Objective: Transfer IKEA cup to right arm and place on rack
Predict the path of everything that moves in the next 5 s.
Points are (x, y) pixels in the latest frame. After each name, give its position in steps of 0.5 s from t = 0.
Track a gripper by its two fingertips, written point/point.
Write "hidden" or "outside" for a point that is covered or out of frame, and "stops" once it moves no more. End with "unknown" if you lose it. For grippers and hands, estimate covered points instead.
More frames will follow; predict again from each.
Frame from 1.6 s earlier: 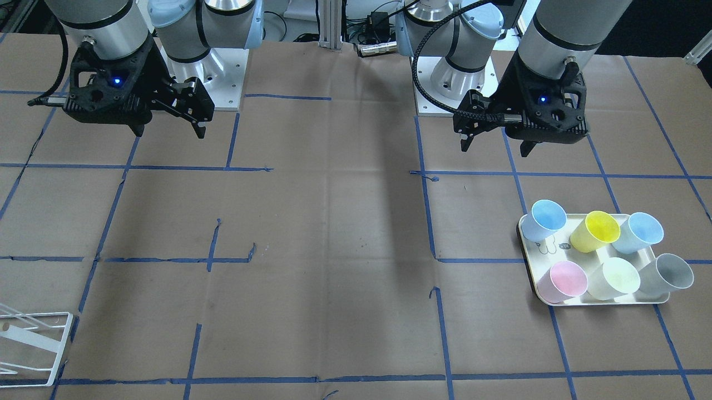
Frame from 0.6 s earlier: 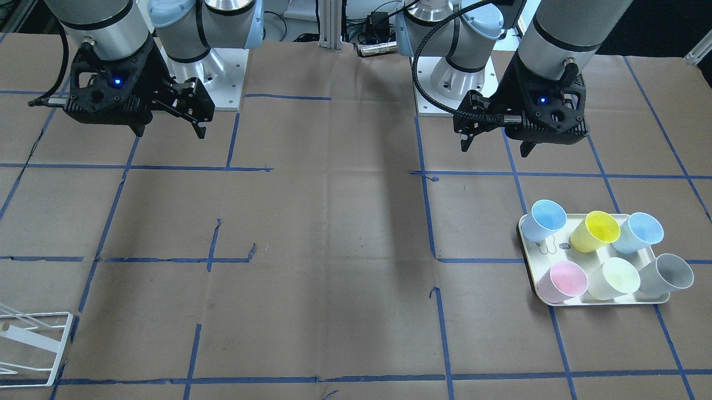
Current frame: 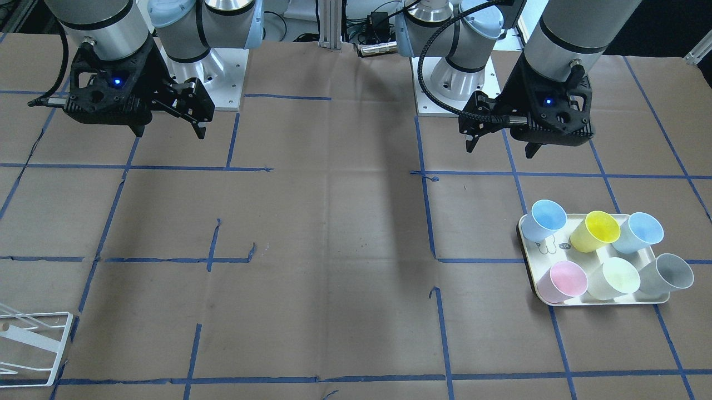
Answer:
robot's left gripper: (525, 154)/(471, 149) (571, 162)/(517, 159) (609, 195)/(555, 191) (635, 239)/(581, 235) (638, 256)/(589, 253) (601, 274)/(554, 272) (576, 277)/(533, 275) (565, 277)/(525, 277) (564, 280)/(524, 280) (560, 281)/(529, 281) (549, 278)/(548, 278)

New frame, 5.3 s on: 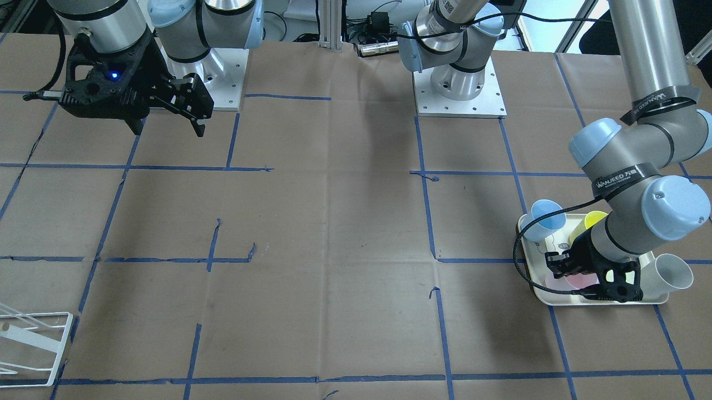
pale pink cup: (572, 277) (583, 276) (590, 277) (582, 280) (572, 284) (526, 293) (462, 303) (412, 296) (385, 257) (357, 218) (339, 198)
robot's left gripper: (557, 274)/(556, 274) (566, 271)/(565, 271) (579, 268)/(578, 268) (575, 259)/(573, 258) (560, 258)/(559, 257) (533, 296)/(531, 296) (455, 309)/(453, 308) (394, 272)/(392, 270) (354, 209)/(353, 207) (346, 179)/(345, 177) (339, 176)/(338, 174)
robot's right gripper: (200, 133)/(144, 131) (200, 136)/(144, 134) (200, 154)/(144, 153) (224, 182)/(165, 192) (259, 193)/(209, 209) (268, 196)/(240, 208) (266, 190)/(249, 204) (267, 202)/(253, 215) (262, 206)/(262, 226) (261, 201)/(266, 222) (245, 197)/(255, 219)

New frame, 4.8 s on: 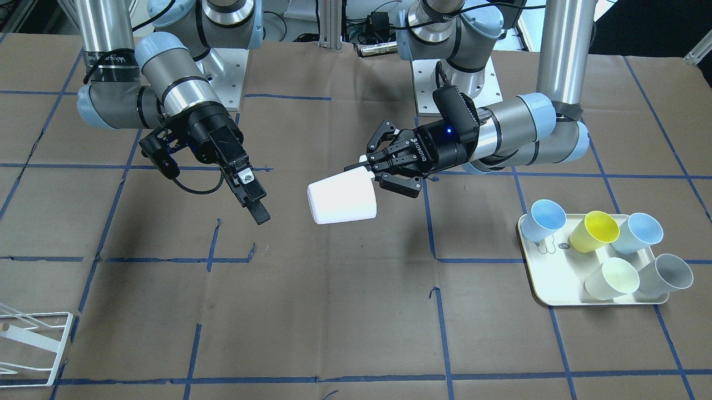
pale pink cup: (343, 198) (334, 199) (326, 201) stops
robot's left gripper: (345, 175)/(344, 174) (330, 180)/(329, 178) (326, 180)/(326, 178) (326, 179)/(326, 177) (326, 178)/(326, 176) (326, 177)/(326, 175) (326, 177)/(325, 176) (326, 177)/(325, 176) (326, 177)/(325, 176) (326, 177)/(325, 175) (335, 189)/(322, 156)
robot's right gripper: (258, 199)/(264, 220) (246, 192)/(258, 214) (262, 191)/(273, 213) (278, 194)/(287, 215) (289, 194)/(297, 214) (301, 199)/(308, 218) (305, 200)/(311, 220) (313, 198)/(318, 219) (311, 203)/(317, 223) (317, 210)/(321, 225) (318, 210)/(321, 224)

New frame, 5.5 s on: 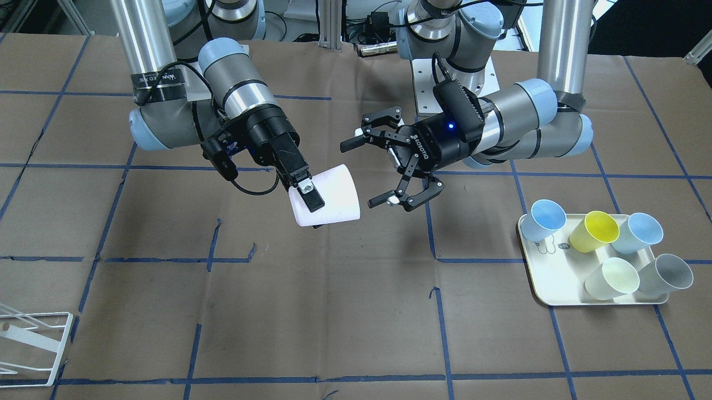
pale pink cup: (325, 198) (280, 218) (232, 241) (156, 269) (59, 296) hidden hidden hidden hidden hidden hidden
robot's left gripper: (366, 201)/(341, 150) (417, 218)/(385, 163) (461, 256)/(421, 209) (488, 286)/(441, 261) (493, 272)/(442, 261) (500, 221)/(453, 221) (519, 184)/(470, 188) (522, 183)/(472, 186) (521, 180)/(471, 184) (518, 174)/(468, 177) (516, 172)/(466, 176)
robot's right gripper: (317, 210)/(321, 224) (291, 219)/(295, 237) (226, 243)/(213, 267) (178, 270)/(143, 293) (77, 302)/(30, 318) outside outside outside outside outside outside

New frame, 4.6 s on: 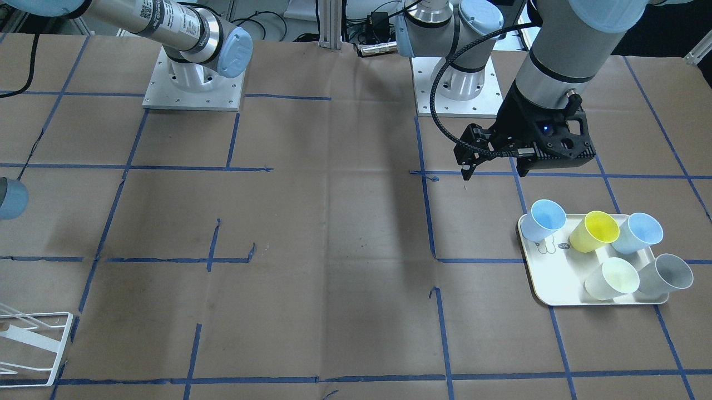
robot's left gripper: (517, 174)/(467, 177) (516, 172)/(466, 175) (515, 171)/(465, 174) (515, 171)/(465, 174) (527, 175)/(477, 174) (547, 178)/(497, 177) (568, 176)/(522, 175) (574, 165)/(532, 163) (580, 170)/(539, 170) (572, 191)/(533, 191) (554, 208)/(518, 208)
robot's right gripper: outside outside outside outside outside outside (36, 306)/outside (174, 268)/(108, 313) (224, 248)/(173, 288) (232, 244)/(201, 274) (220, 231)/(210, 261)

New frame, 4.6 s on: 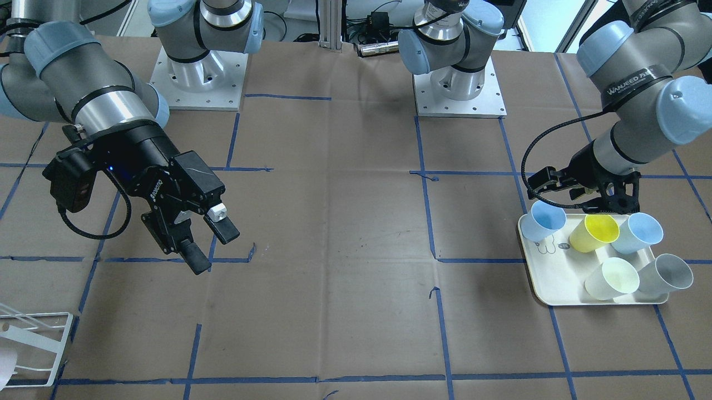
light blue cup: (543, 220) (543, 220) (543, 220) (544, 220) (558, 217) (585, 220) (614, 225) (612, 241) (579, 267) (536, 280) (487, 286)
robot's left gripper: (569, 195)/(530, 195) (551, 211)/(515, 210) (543, 213)/(509, 213) (534, 215)/(515, 215) (545, 213)/(543, 213) (567, 215)/(565, 215) (599, 212)/(597, 212) (596, 220)/(594, 219) (567, 247)/(565, 246) (526, 266)/(524, 265) (484, 273)/(482, 271)
robot's right gripper: (230, 240)/(205, 269) (222, 232)/(213, 263) (252, 231)/(239, 263) (261, 231)/(247, 262) (260, 231)/(246, 262) (261, 229)/(247, 261) (261, 229)/(247, 261) (261, 228)/(248, 261) (260, 228)/(247, 261) (250, 217)/(251, 252) (233, 226)/(248, 259)

